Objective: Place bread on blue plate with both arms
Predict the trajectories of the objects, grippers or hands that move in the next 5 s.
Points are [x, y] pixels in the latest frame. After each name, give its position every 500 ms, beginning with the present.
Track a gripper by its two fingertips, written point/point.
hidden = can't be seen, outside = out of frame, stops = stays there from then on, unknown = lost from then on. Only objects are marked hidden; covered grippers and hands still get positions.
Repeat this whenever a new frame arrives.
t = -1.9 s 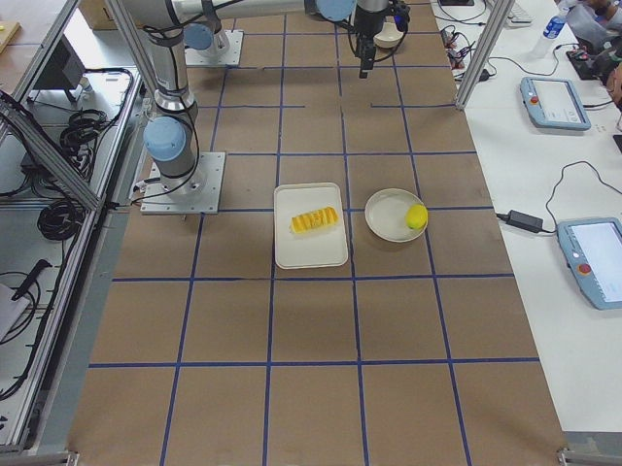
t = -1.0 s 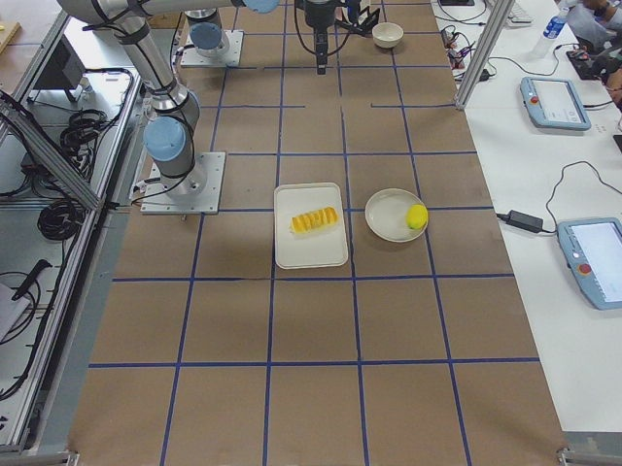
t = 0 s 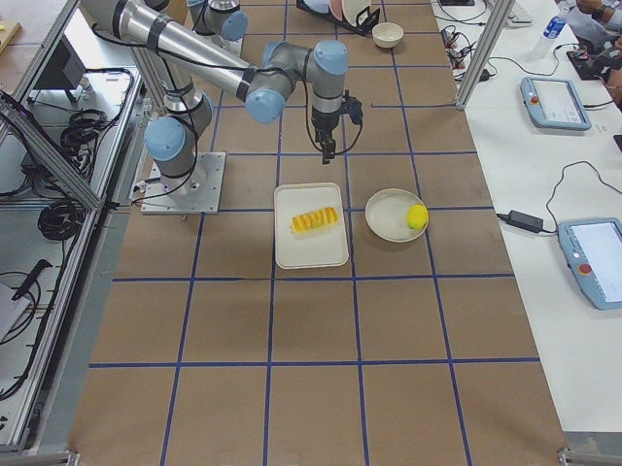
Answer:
ridged yellow bread: [315, 219] [315, 219] [315, 219] [315, 219] [315, 219] [314, 219] [314, 218] [322, 194] [329, 135] [329, 108] [327, 93]
right gripper: [327, 164]/[326, 158] [324, 183]/[323, 176] [322, 201]/[321, 194] [324, 218]/[321, 207] [325, 226]/[322, 213] [324, 223]/[322, 213] [324, 220]/[322, 213] [330, 196]/[329, 188] [337, 138]/[336, 130] [337, 112]/[337, 104] [334, 96]/[334, 89]

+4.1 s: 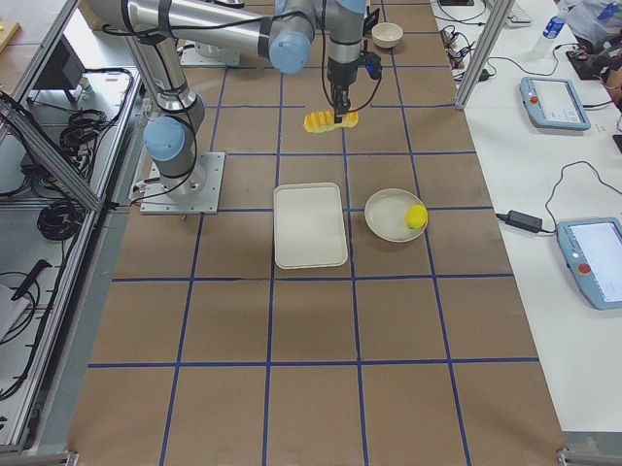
ridged yellow bread: [330, 120] [329, 105] [327, 89] [326, 79] [330, 84] [335, 87] [340, 90] [341, 93] [336, 94] stops
blue plate: hidden hidden hidden [324, 29] [335, 66] [339, 82] [342, 95] [344, 103] stops
right gripper: [338, 123]/[338, 116] [336, 108]/[336, 101] [334, 93]/[334, 86] [333, 83]/[333, 76] [337, 88]/[337, 81] [342, 91]/[342, 84] [347, 94]/[347, 87] [348, 97]/[348, 90] [342, 98]/[342, 91] stops
left gripper: outside outside outside [325, 13]/[325, 10] [335, 47]/[335, 44] [338, 64]/[338, 63] [341, 78]/[341, 80] [342, 86]/[342, 90] stops

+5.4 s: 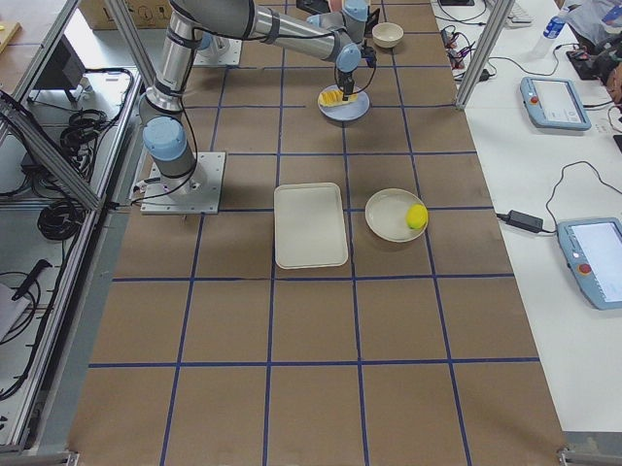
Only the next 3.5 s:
right gripper: [346, 101]/[345, 92] [354, 98]/[354, 91] [363, 96]/[362, 89] [371, 93]/[371, 87] [359, 79]/[359, 73] [352, 73]/[352, 68] stops

